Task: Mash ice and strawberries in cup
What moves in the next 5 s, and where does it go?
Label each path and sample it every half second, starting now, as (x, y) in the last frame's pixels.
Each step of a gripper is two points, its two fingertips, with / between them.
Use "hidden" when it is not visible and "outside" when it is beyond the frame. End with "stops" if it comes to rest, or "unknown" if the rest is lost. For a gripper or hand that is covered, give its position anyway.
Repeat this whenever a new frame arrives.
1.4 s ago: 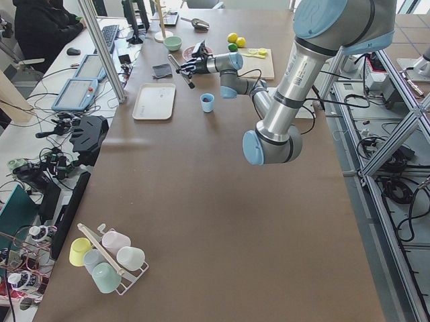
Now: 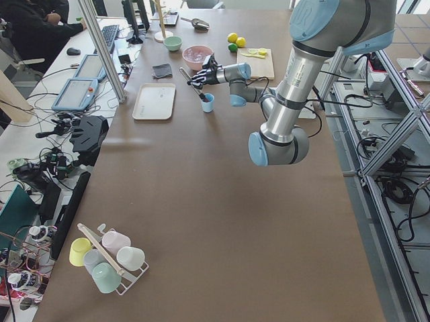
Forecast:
steel muddler with black tip: (193, 85) (194, 86) (194, 82) (194, 79) (192, 76) (191, 74) (187, 93) (183, 131) (195, 166) (205, 187) (204, 198)
robot's left gripper: (188, 84)/(189, 81) (189, 86)/(191, 83) (187, 75)/(189, 72) (191, 83)/(193, 80) (192, 88)/(194, 85) (192, 80)/(193, 77) (172, 79)/(175, 76) (166, 124)/(168, 119) (195, 178)/(196, 172) (203, 211)/(204, 205) (198, 214)/(199, 208)

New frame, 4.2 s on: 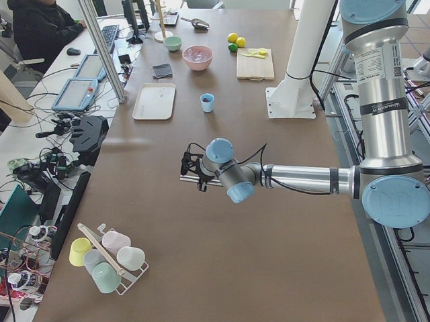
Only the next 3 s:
steel muddler with black tip: (206, 181) (205, 192) (204, 204) (203, 212) stops
robot's left gripper: (203, 197)/(204, 191) (200, 214)/(201, 208) (195, 212)/(196, 202) (178, 205)/(181, 185) (174, 201)/(176, 180) (166, 197)/(167, 176) (160, 187)/(163, 165)

